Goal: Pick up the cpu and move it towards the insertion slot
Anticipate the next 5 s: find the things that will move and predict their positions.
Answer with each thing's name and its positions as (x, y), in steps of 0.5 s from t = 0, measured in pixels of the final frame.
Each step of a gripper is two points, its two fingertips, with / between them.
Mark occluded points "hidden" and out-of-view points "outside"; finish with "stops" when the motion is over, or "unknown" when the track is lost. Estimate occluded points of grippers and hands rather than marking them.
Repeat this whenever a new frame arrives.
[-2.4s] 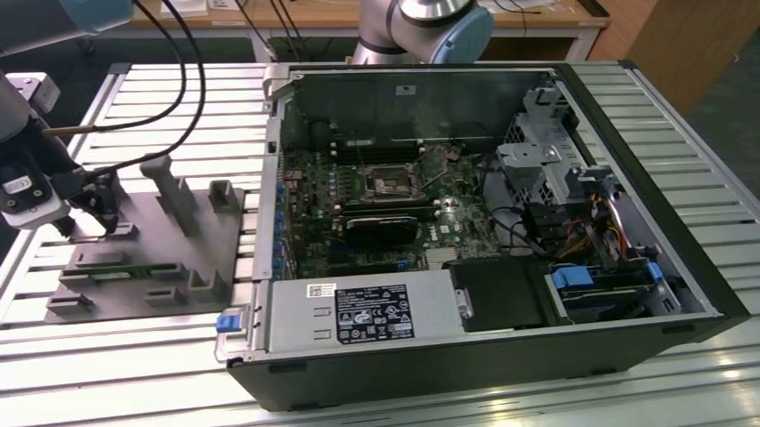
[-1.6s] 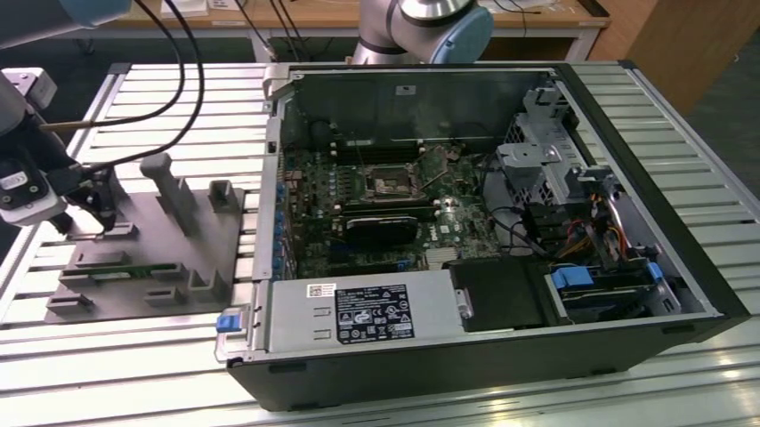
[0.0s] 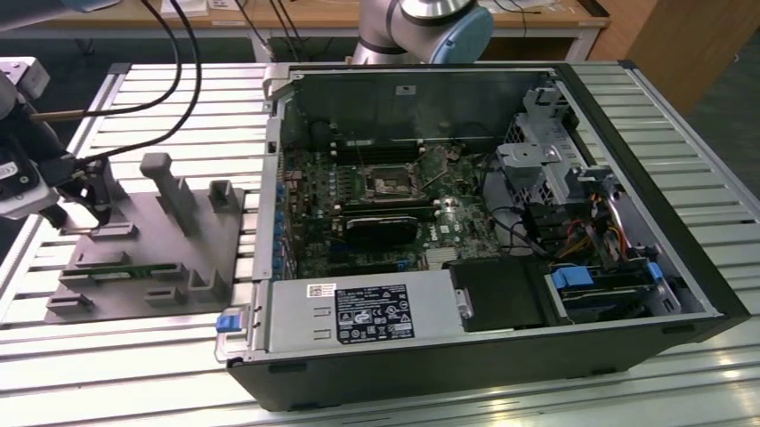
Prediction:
silver square CPU chip: (82, 219) (80, 218) (78, 216) (76, 214) (74, 211) (72, 209) (70, 207) (68, 204) (66, 201) (63, 198) (62, 196)
gripper: (113, 229)/(76, 232) (112, 228)/(75, 231) (111, 226)/(73, 229) (109, 224)/(71, 227) (107, 222)/(69, 225) (106, 221)/(68, 224) (104, 219)/(66, 222) (103, 217)/(64, 220) (100, 214)/(61, 217) (98, 212)/(59, 214) (96, 209)/(56, 212)

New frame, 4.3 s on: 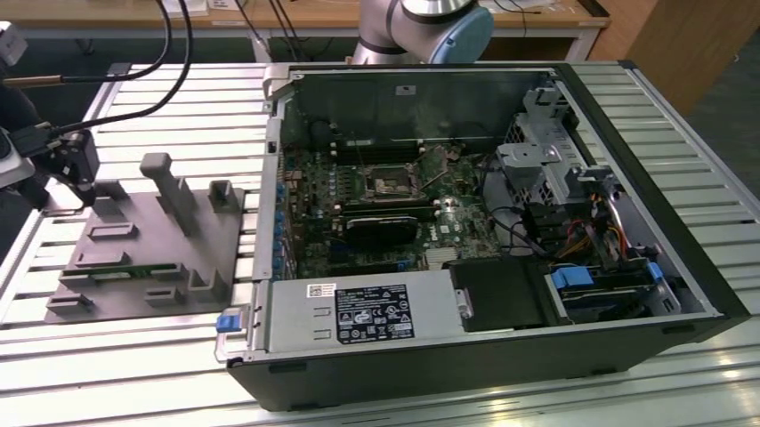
silver square CPU chip: (64, 199) (62, 197) (60, 194) (57, 192) (54, 189) (52, 185) (49, 182) (46, 179) (43, 176) (40, 173) (36, 169)
gripper: (99, 213)/(60, 215) (97, 210)/(57, 213) (95, 208)/(55, 211) (93, 205)/(52, 208) (90, 202)/(49, 205) (88, 199)/(46, 202) (85, 196)/(44, 199) (83, 194)/(41, 196) (81, 191)/(38, 194) (79, 189)/(36, 191) (76, 186)/(33, 189)

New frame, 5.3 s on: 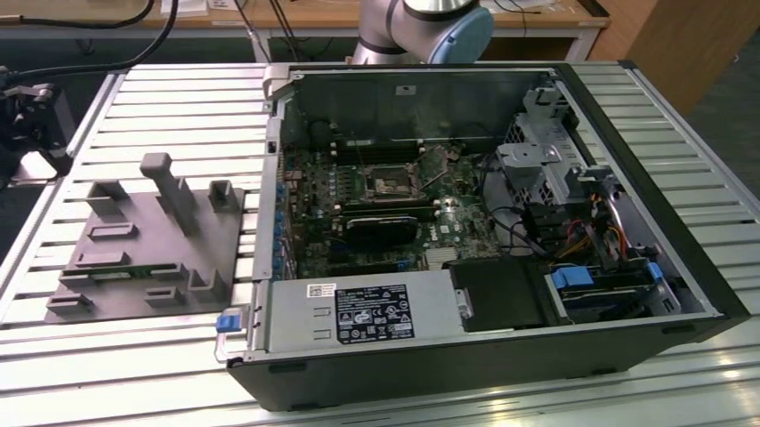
silver square CPU chip: (34, 167) (30, 163) (26, 159) (21, 154) (17, 150) (14, 146) (10, 142) (7, 138) (3, 132) (0, 125) (0, 119)
gripper: (75, 184)/(31, 187) (72, 181)/(27, 183) (67, 176)/(22, 179) (63, 171)/(18, 174) (60, 168)/(14, 171) (58, 165)/(11, 168) (55, 162)/(8, 165) (52, 159)/(5, 161) (48, 154)/outside (42, 146)/outside (35, 138)/outside

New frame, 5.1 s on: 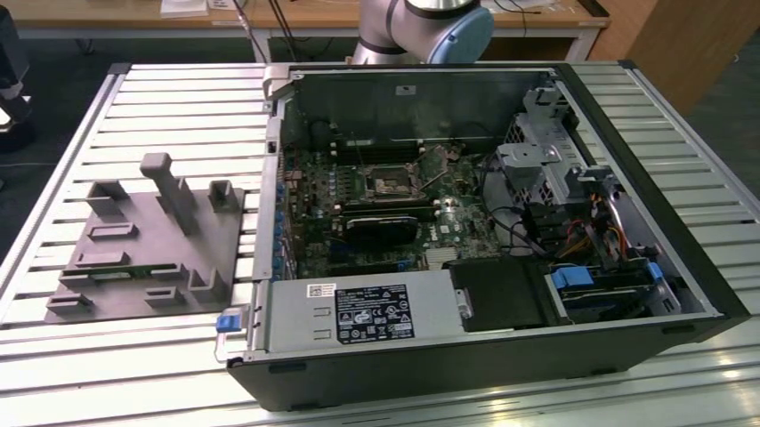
silver square CPU chip: (0, 117) (0, 114) (1, 111) (5, 109) (10, 107) (15, 106) (25, 106) (33, 106) (41, 105) (48, 105) (57, 104)
gripper: (33, 137)/outside (28, 131)/outside (32, 130)/outside (46, 129)/outside (54, 129)/(3, 131) (62, 129)/(11, 131) (70, 128)/(20, 131) (78, 128)/(27, 130) (86, 128)/(36, 130) (93, 127)/(43, 130) (99, 127)/(49, 129)

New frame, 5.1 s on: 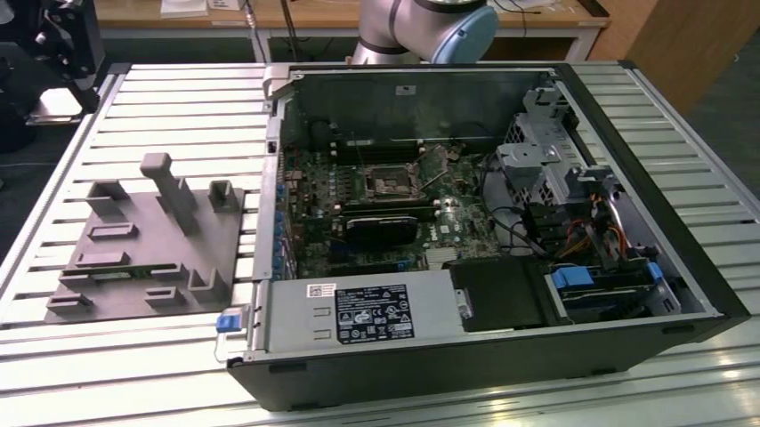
silver square CPU chip: (58, 104) (63, 104) (69, 104) (75, 104) (83, 103) (91, 103) (98, 103) (107, 103) (115, 102) (123, 102) (135, 102)
gripper: (100, 127)/(50, 129) (105, 127)/(56, 129) (111, 127)/(61, 129) (116, 126)/(66, 129) (122, 126)/(73, 128) (130, 126)/(81, 128) (137, 125)/(88, 128) (143, 125)/(95, 127) (152, 125)/(104, 127) (162, 124)/(114, 127) (172, 124)/(124, 126)

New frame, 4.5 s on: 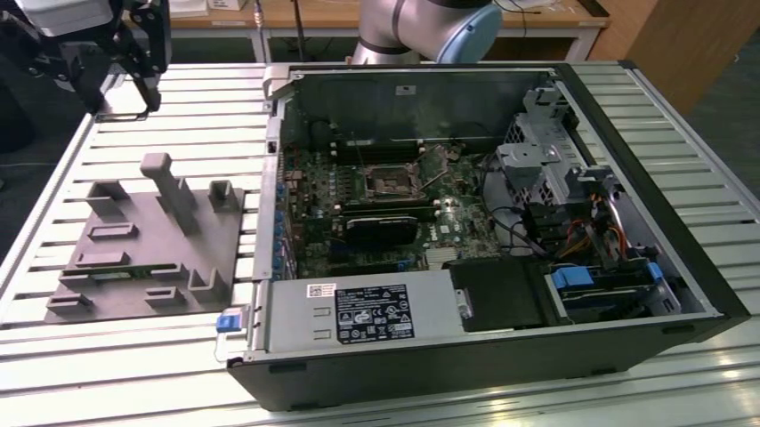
silver square CPU chip: (123, 102) (135, 102) (145, 102) (153, 102) (162, 101) (173, 101) (183, 101) (192, 101) (201, 100) (211, 100) (221, 100)
gripper: (162, 124)/(114, 127) (172, 124)/(124, 126) (181, 124)/(133, 126) (189, 123)/(142, 126) (198, 123)/(151, 125) (207, 123)/(161, 125) (217, 122)/(171, 124) (226, 122)/(180, 124) (235, 121)/(190, 124) (244, 121)/(199, 123) (254, 121)/(208, 123)

